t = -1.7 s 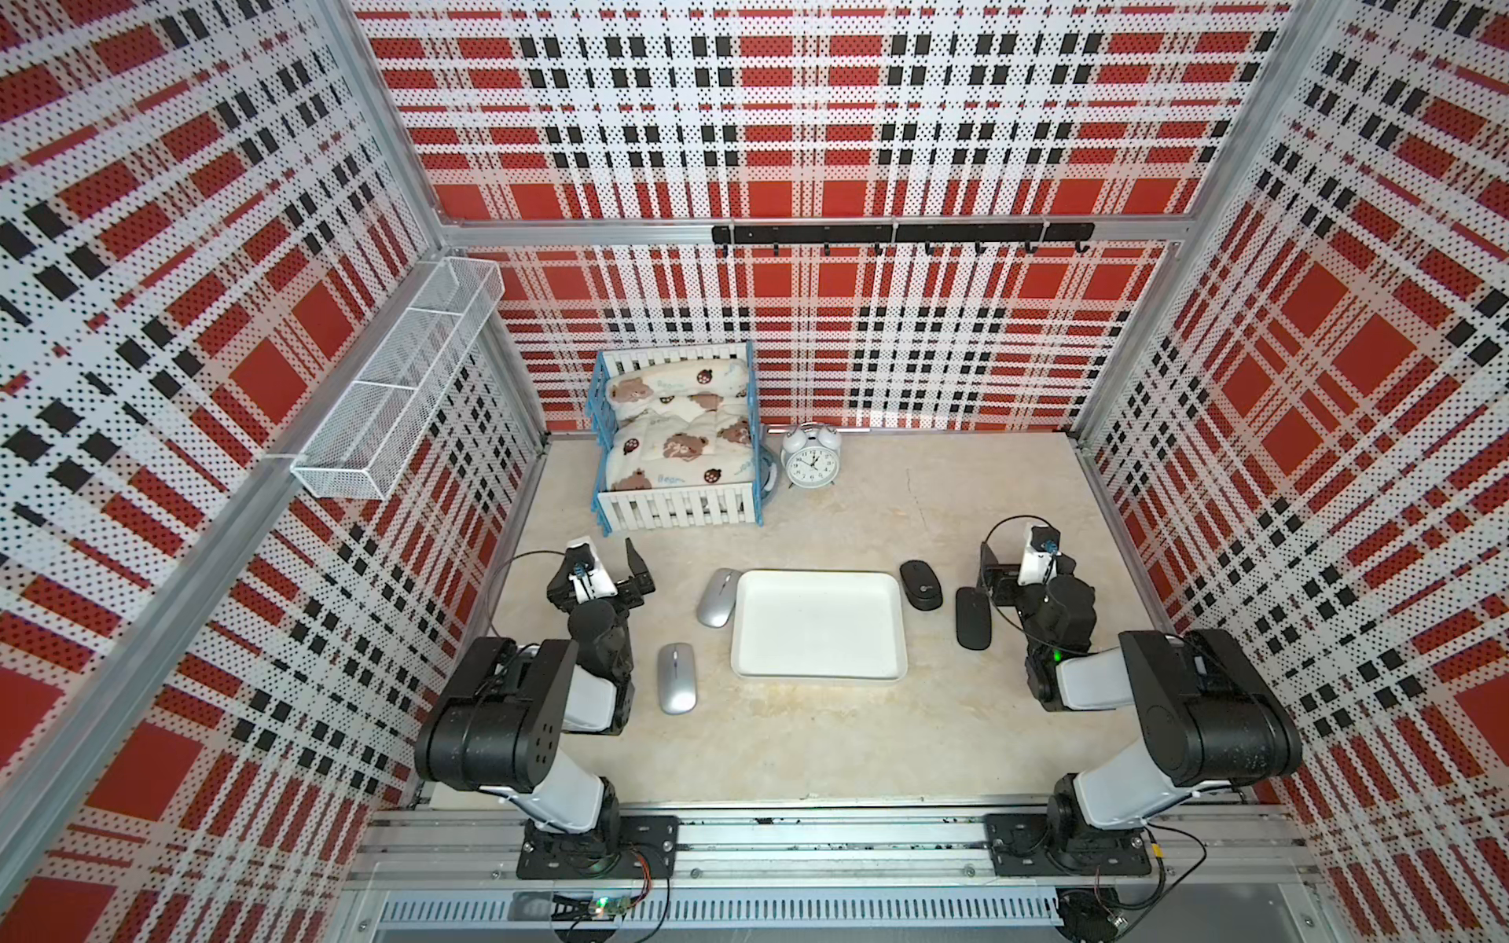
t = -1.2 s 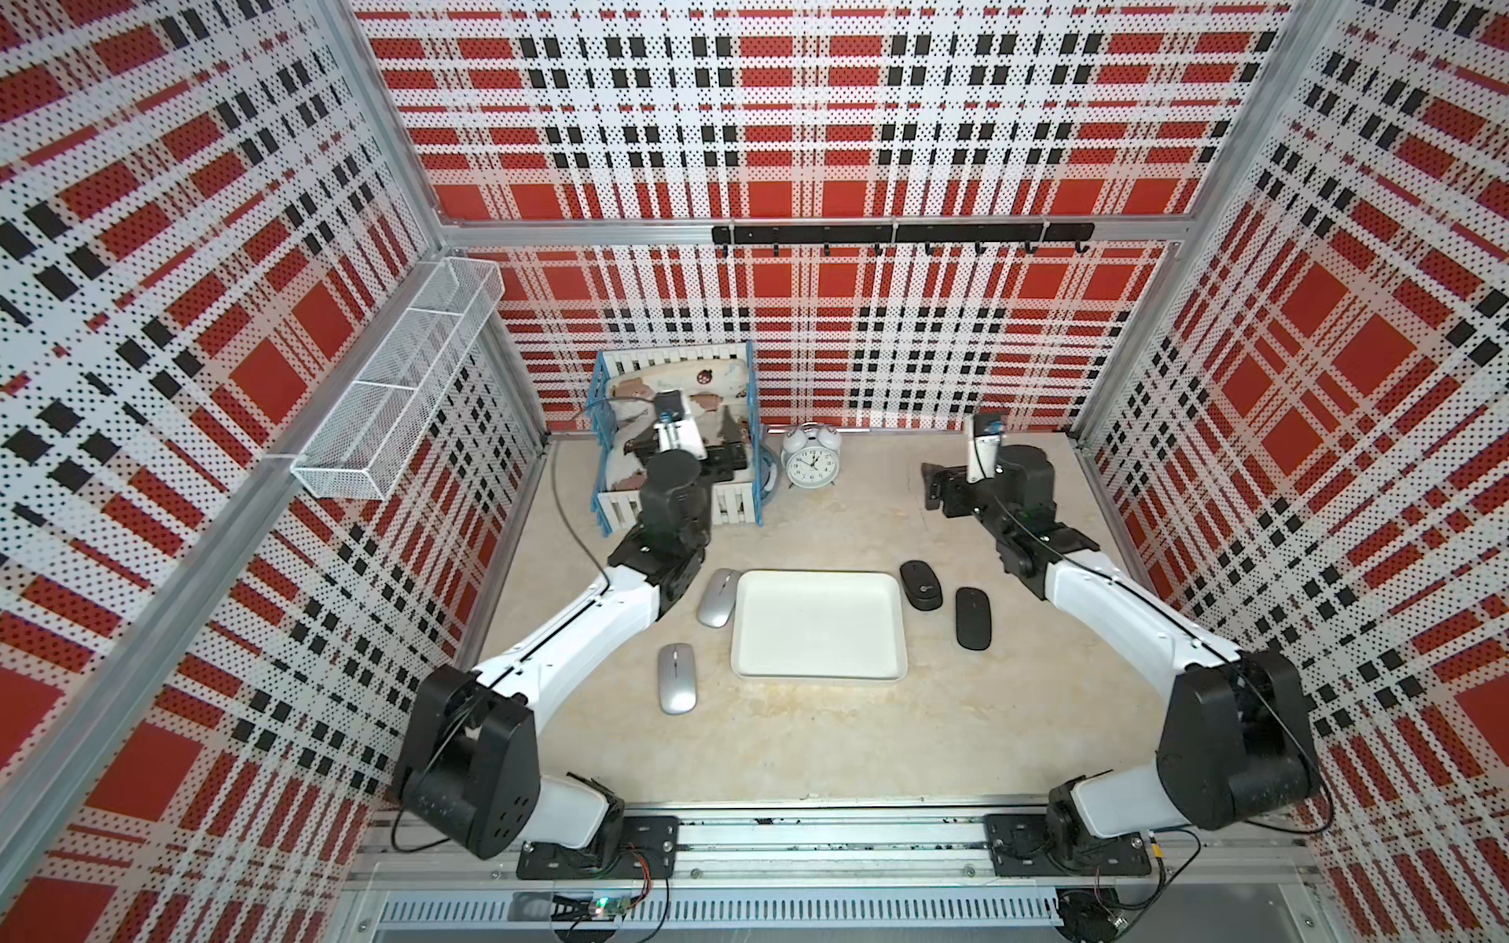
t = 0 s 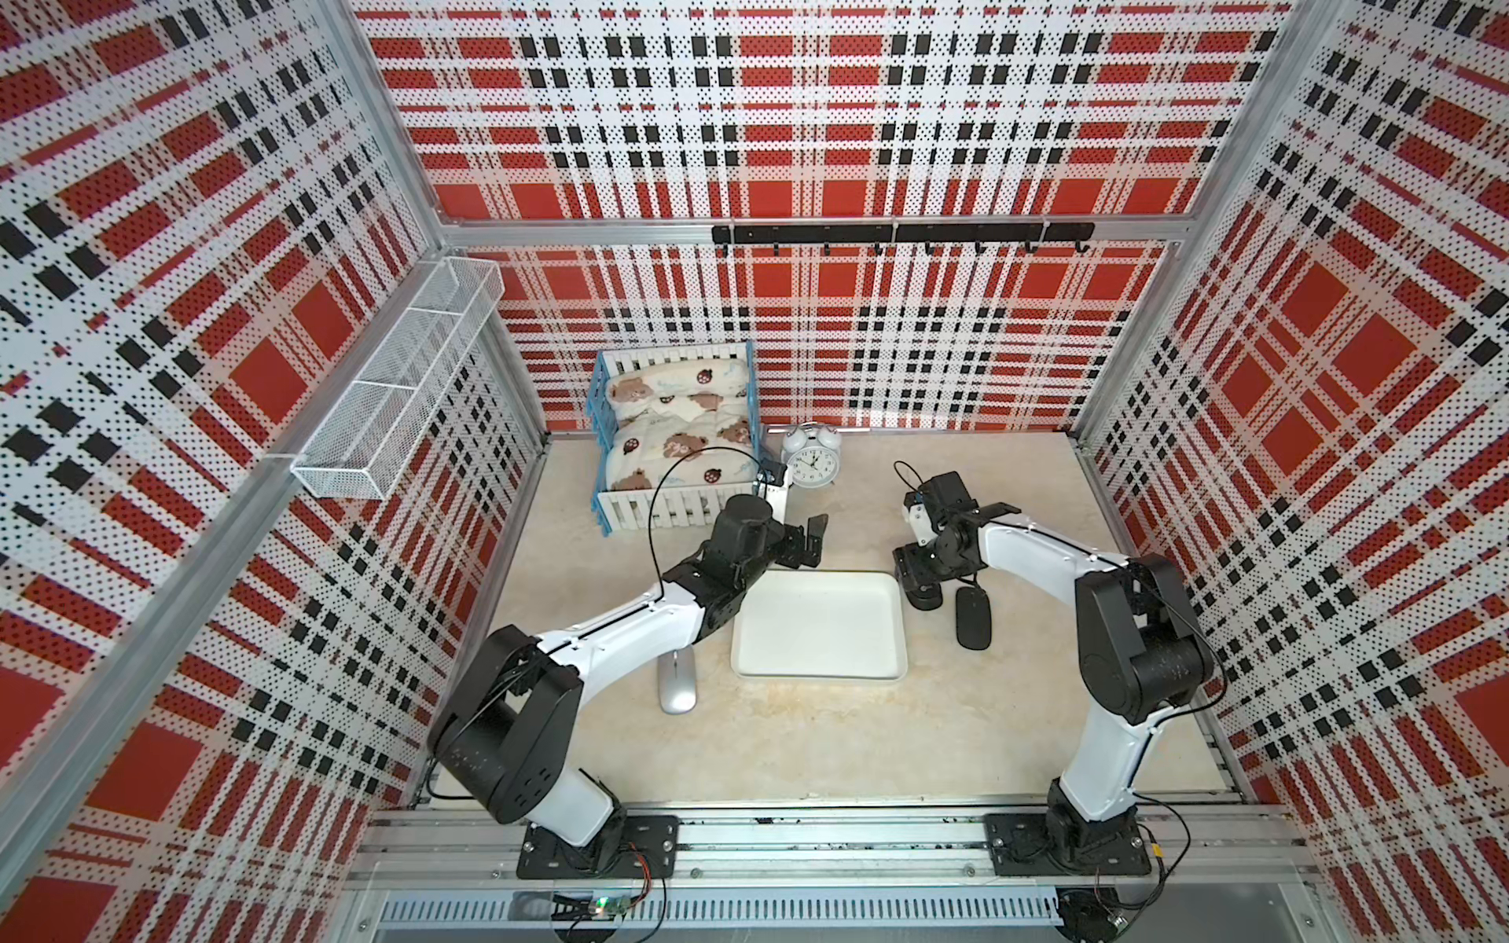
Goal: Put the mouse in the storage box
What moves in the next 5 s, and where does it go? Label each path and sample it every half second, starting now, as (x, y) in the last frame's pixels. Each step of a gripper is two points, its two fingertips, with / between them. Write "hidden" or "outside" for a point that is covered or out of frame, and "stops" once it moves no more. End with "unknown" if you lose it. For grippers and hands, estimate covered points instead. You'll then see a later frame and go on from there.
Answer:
rounded black mouse: (920, 585) (920, 585) (920, 585) (923, 581) (894, 550) (850, 567) (803, 598) (766, 621) stops
robot's left gripper: (771, 505)/(826, 520) (771, 507)/(826, 522) (770, 503)/(825, 518) (764, 501)/(821, 515) (710, 505)/(767, 503) (655, 517)/(709, 501) (645, 521)/(699, 501) (645, 525)/(698, 505) stops
robot's right gripper: (898, 577)/(936, 567) (901, 583)/(939, 573) (902, 588)/(934, 580) (905, 588)/(937, 579) (890, 545)/(924, 535) (785, 607)/(814, 587) (750, 615)/(782, 604) stops

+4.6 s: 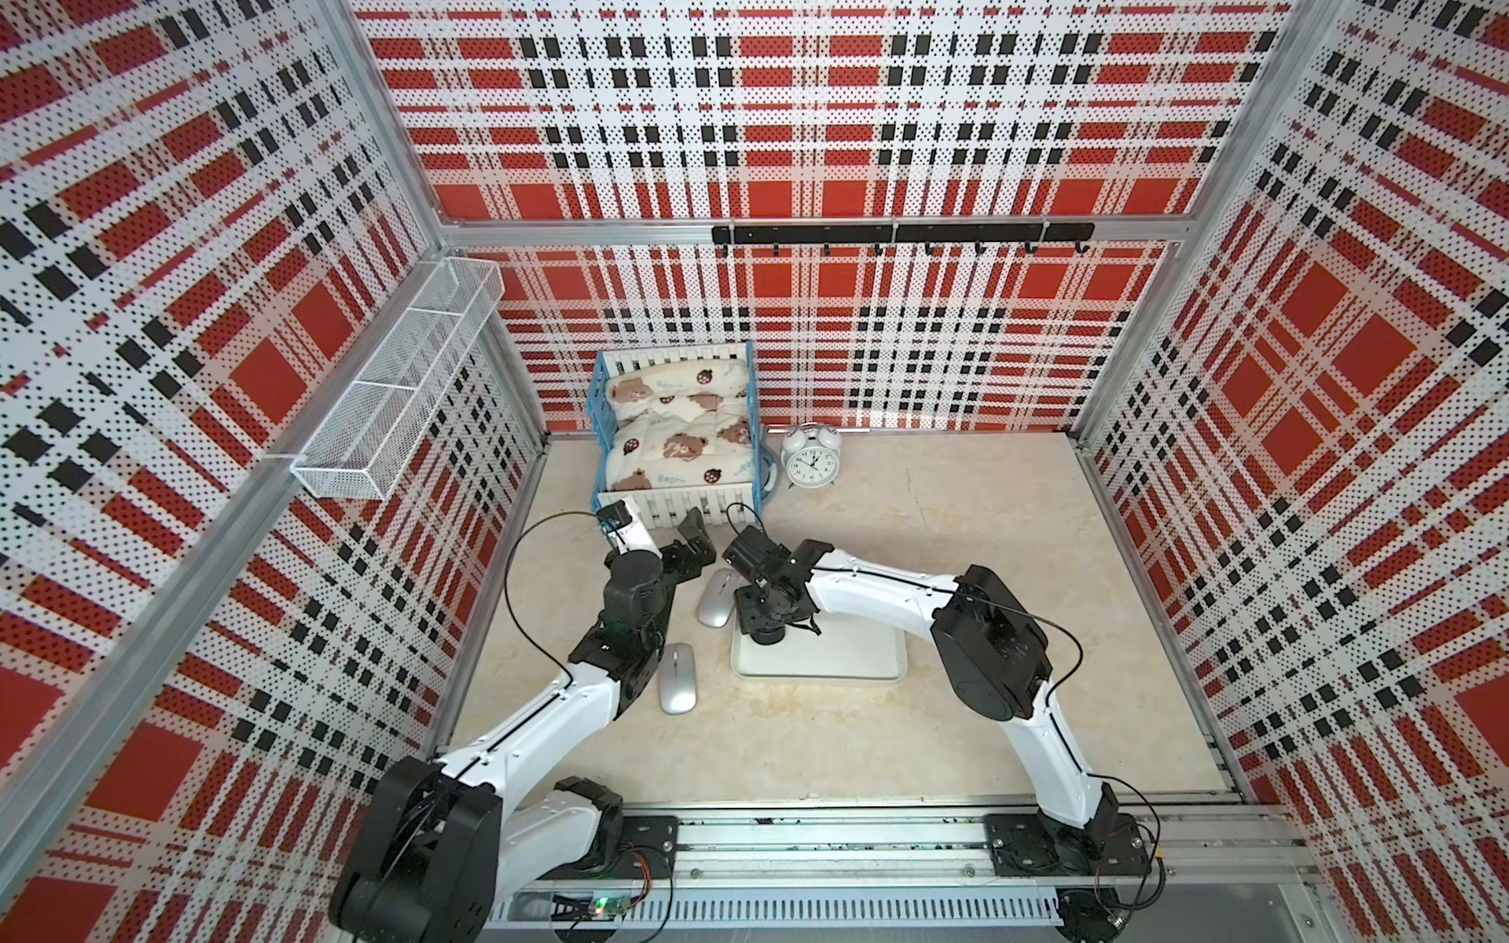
flat black mouse: hidden hidden hidden (971, 618) (971, 618) (971, 618) (974, 618) (974, 618) (955, 585) (871, 595) (817, 618)
robot's left gripper: (643, 532)/(696, 512) (642, 536)/(695, 515) (642, 536)/(695, 516) (805, 526)/(861, 553) (852, 569)/(899, 607) (853, 569)/(900, 608) (850, 566)/(898, 605) (844, 563)/(893, 600) (823, 546)/(876, 576) (728, 545)/(785, 553) (719, 548)/(776, 555)
robot's right gripper: (744, 619)/(778, 611) (741, 622)/(779, 614) (741, 614)/(780, 606) (897, 572)/(939, 577) (963, 642)/(1011, 652) (952, 613)/(998, 619) (957, 612)/(994, 617) (957, 612)/(993, 617) (935, 580)/(972, 581) (837, 594)/(872, 591) (797, 616)/(831, 613)

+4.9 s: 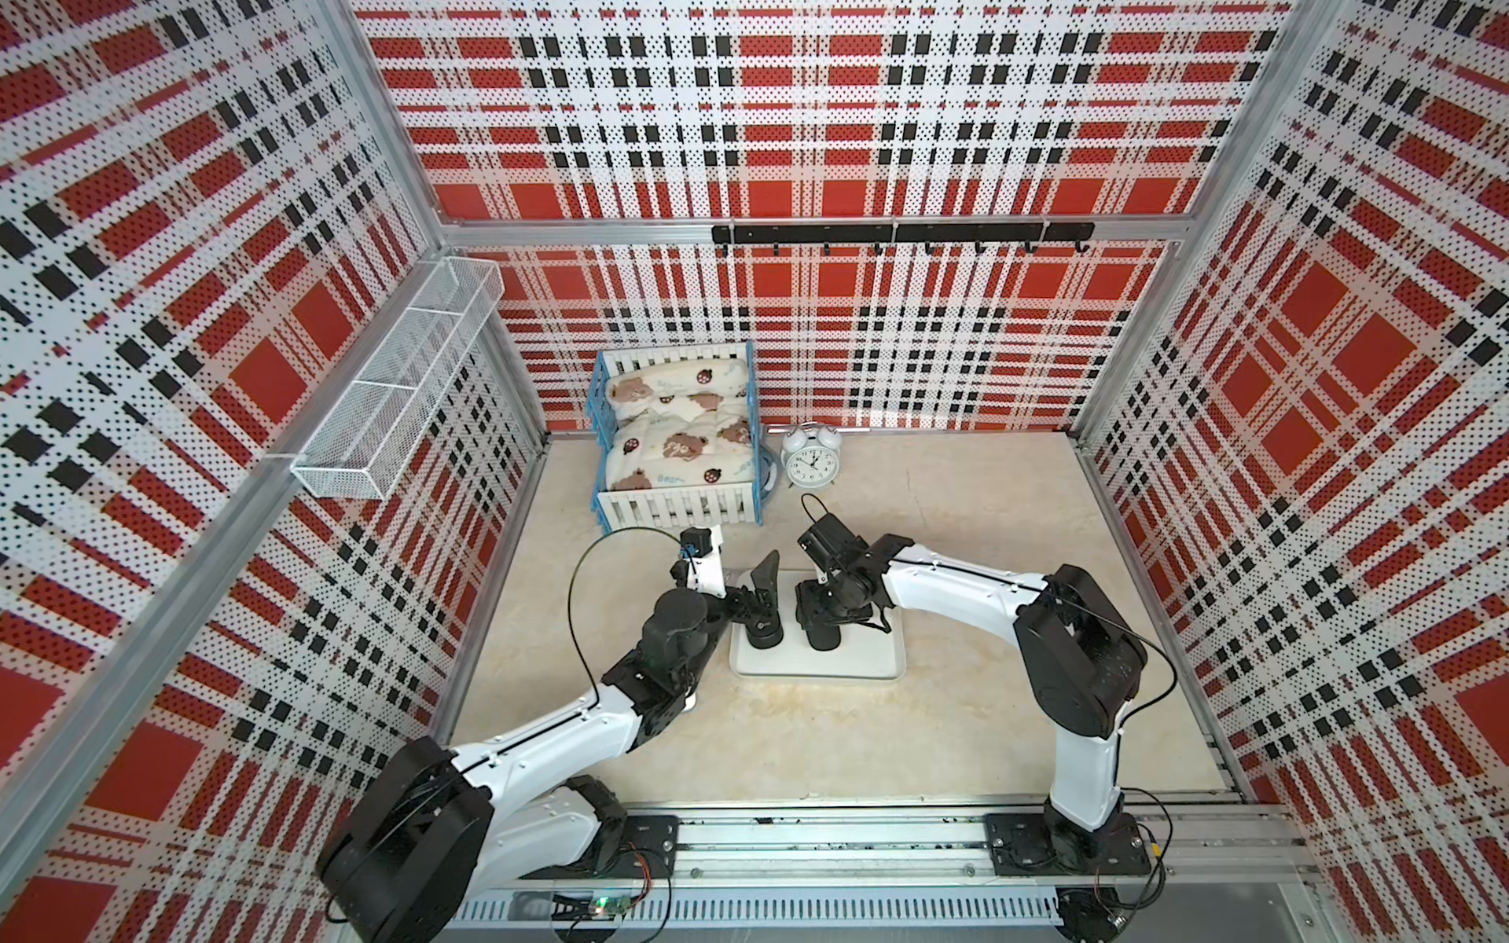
flat black mouse: (818, 618) (811, 618) (806, 616) (798, 617) (790, 619) (785, 620) (785, 620) (787, 620) (801, 616) (814, 613) (814, 613)
robot's left gripper: (719, 548)/(776, 555) (721, 549)/(778, 556) (723, 550)/(779, 558) (724, 551)/(781, 559) (723, 551)/(781, 559) (692, 546)/(749, 541) (666, 581)/(716, 569) (679, 606)/(728, 598) (682, 599)/(727, 592) (698, 599)/(742, 595) (703, 590)/(736, 586)
robot's right gripper: (800, 617)/(833, 613) (792, 616)/(825, 613) (786, 613)/(820, 611) (775, 612)/(813, 611) (762, 614)/(799, 615) (790, 580)/(830, 577) (855, 572)/(894, 565) (870, 598)/(906, 590) (897, 602)/(930, 596) (904, 591)/(939, 586) (891, 550)/(928, 544)

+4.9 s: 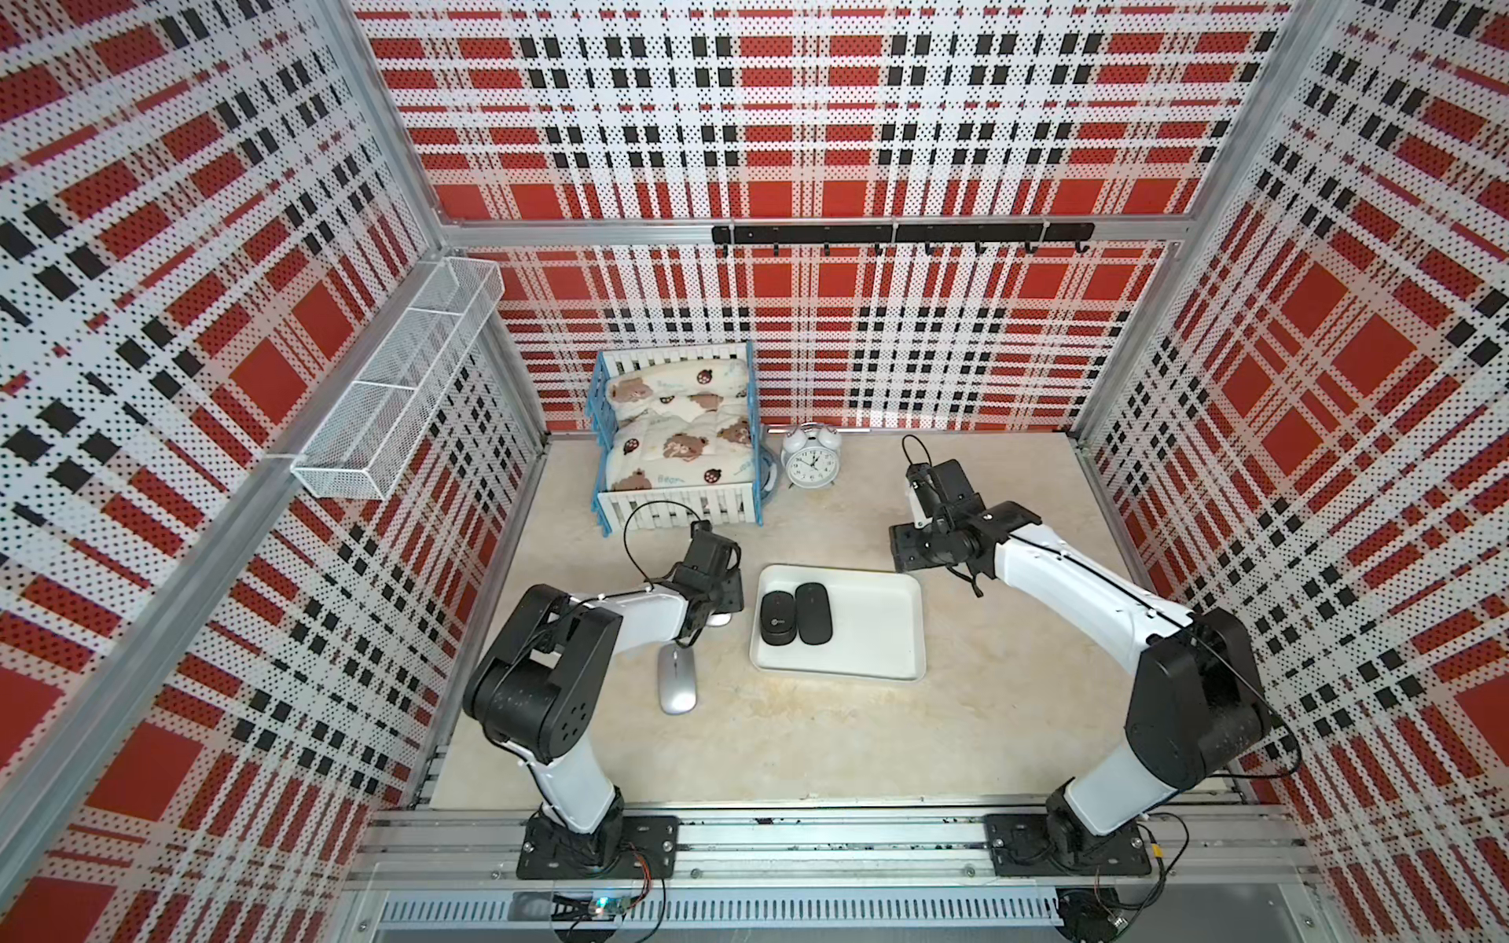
silver mouse: (721, 596) (726, 599) hidden hidden (855, 611) stops
robot's left gripper: (702, 591)/(736, 587) (706, 595)/(740, 592) (739, 542)/(776, 540) (832, 575)/(868, 576) (846, 599)/(879, 599) (837, 603)/(871, 602) (836, 600)/(870, 599) (834, 601)/(872, 600) (839, 594)/(876, 595) (797, 573)/(840, 572) (682, 646)/(729, 630)
robot's right gripper: (892, 550)/(929, 543) (885, 544)/(923, 539) (885, 541)/(923, 536) (923, 538)/(963, 539) (940, 536)/(981, 540) (940, 537)/(981, 541) (939, 540)/(979, 543) (937, 542)/(978, 545) (937, 540)/(977, 543) (906, 548)/(947, 543) (855, 571)/(891, 552)

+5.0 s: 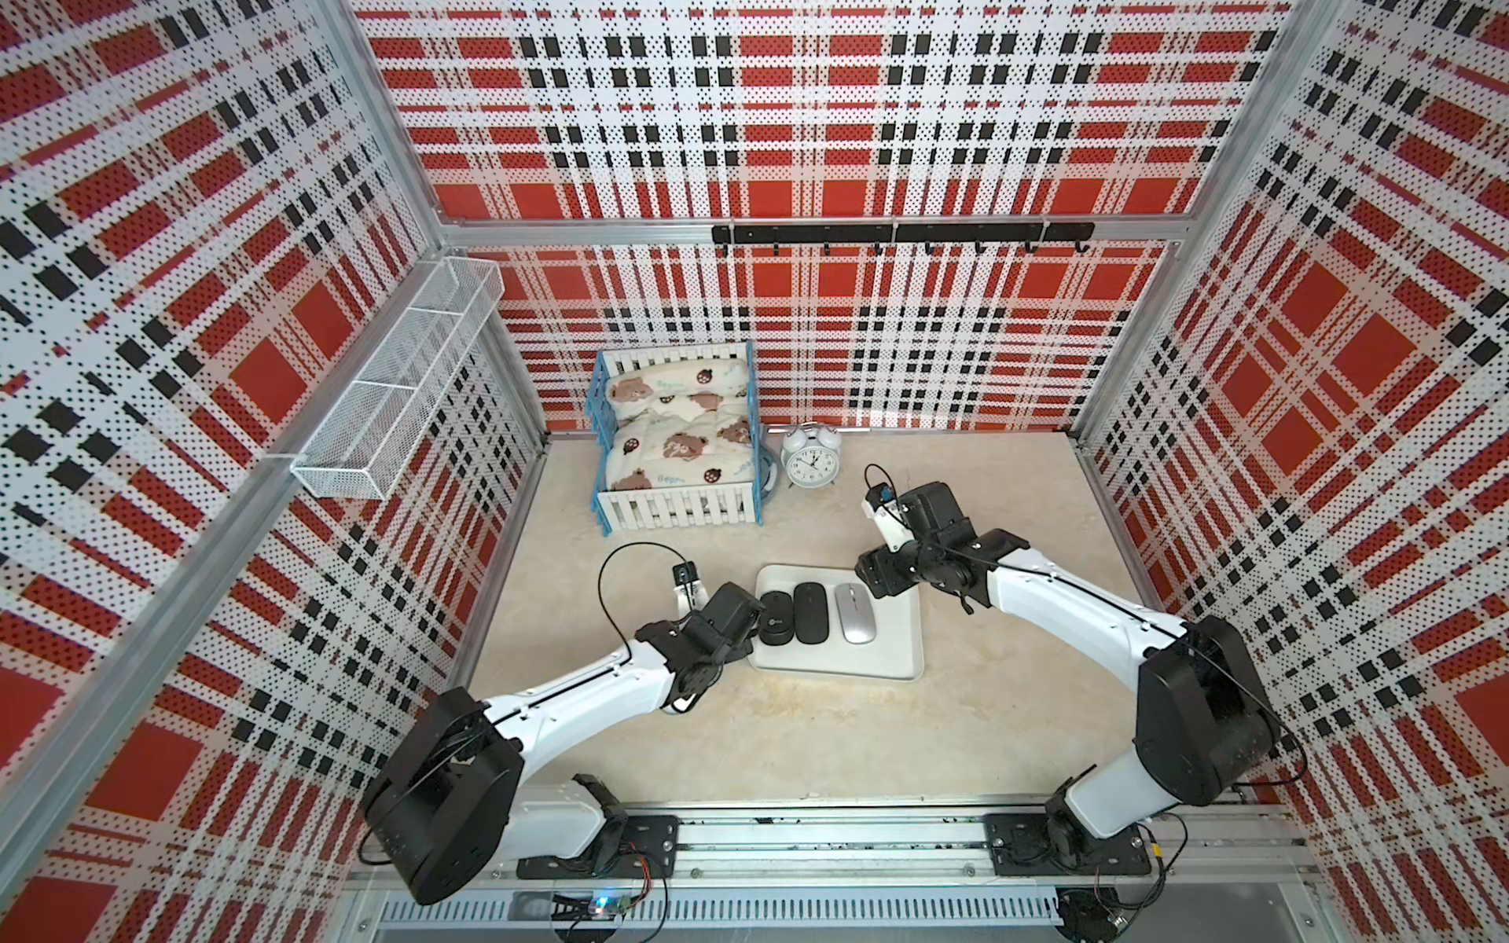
silver mouse: (677, 677) (677, 677) (680, 677) (683, 677) (737, 653) (826, 613) (882, 595) (887, 610) stops
robot's left gripper: (686, 641)/(733, 625) (654, 673)/(701, 653) (647, 681)/(694, 661) (661, 677)/(696, 663) (671, 625)/(706, 611) (789, 563)/(826, 557) (867, 578)/(902, 577) (875, 599)/(909, 598) (874, 603)/(908, 601) (866, 599)/(901, 598) (891, 598)/(926, 599)
robot's right gripper: (856, 572)/(892, 553) (810, 611)/(837, 578) (805, 617)/(829, 582) (809, 612)/(835, 577) (825, 578)/(858, 550) (902, 526)/(945, 520) (921, 523)/(966, 520) stops

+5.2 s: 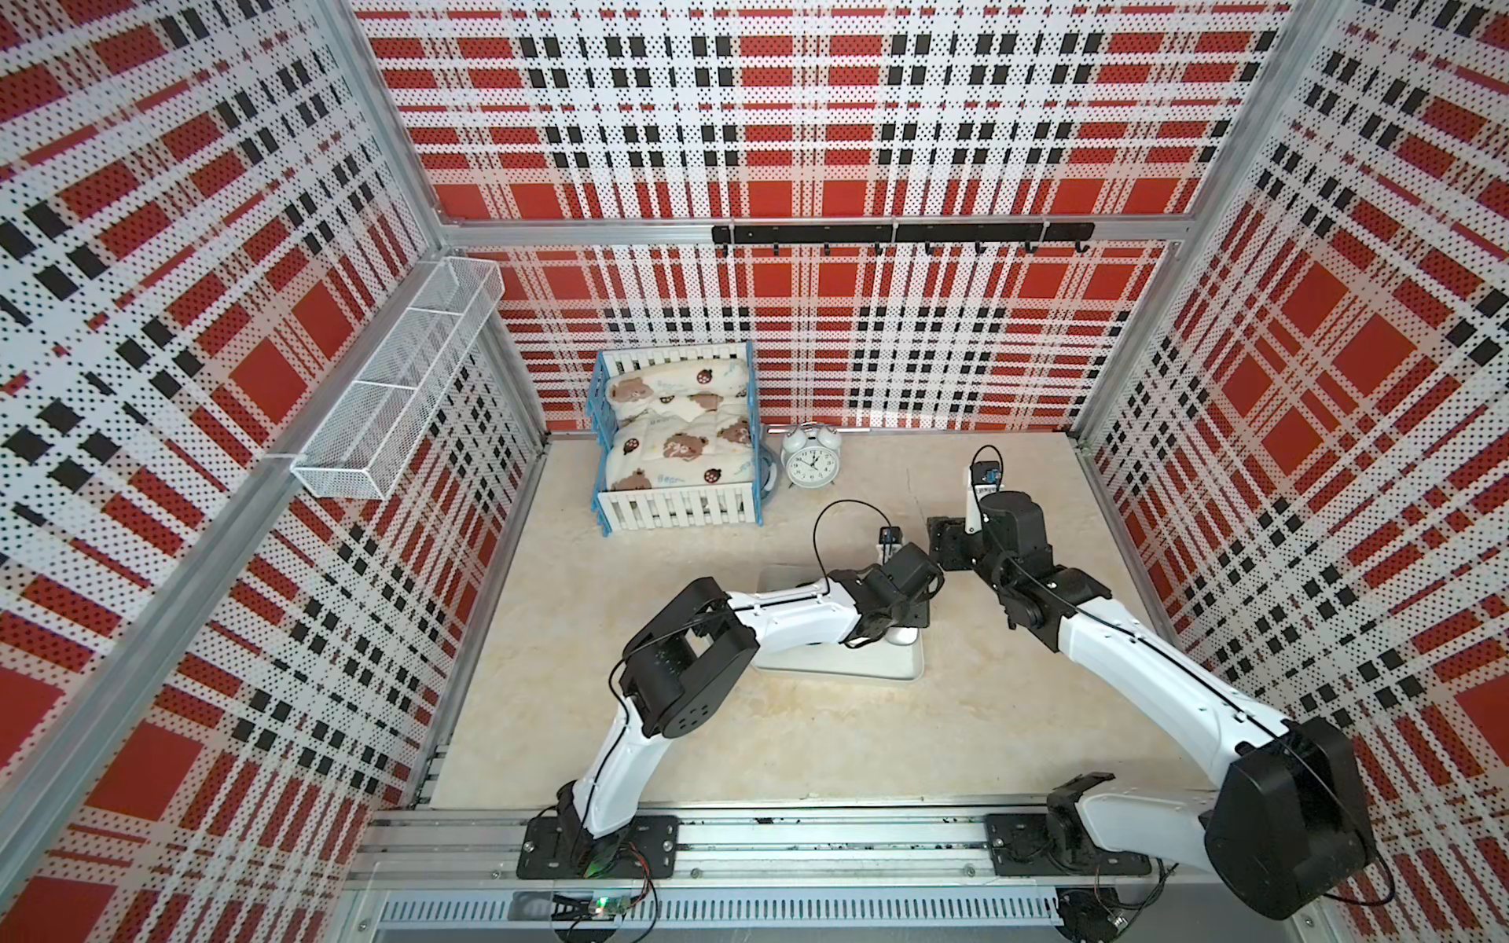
robot's left gripper: (888, 601)/(923, 602) (871, 605)/(905, 605) (870, 604)/(904, 604) (867, 602)/(905, 602) (866, 582)/(907, 582) (796, 492)/(843, 490) (626, 553)/(689, 529) (529, 621)/(590, 584) (540, 590)/(602, 562) (572, 572)/(633, 558) (577, 551)/(637, 539)
robot's right gripper: (930, 522)/(975, 520) (930, 522)/(975, 520) (929, 522)/(974, 520) (929, 522)/(974, 520) (929, 522)/(974, 520) (934, 525)/(980, 522) (990, 548)/(1052, 552) (1005, 573)/(1069, 579) (991, 556)/(1053, 560) (993, 568)/(1054, 571) (991, 541)/(1051, 543)

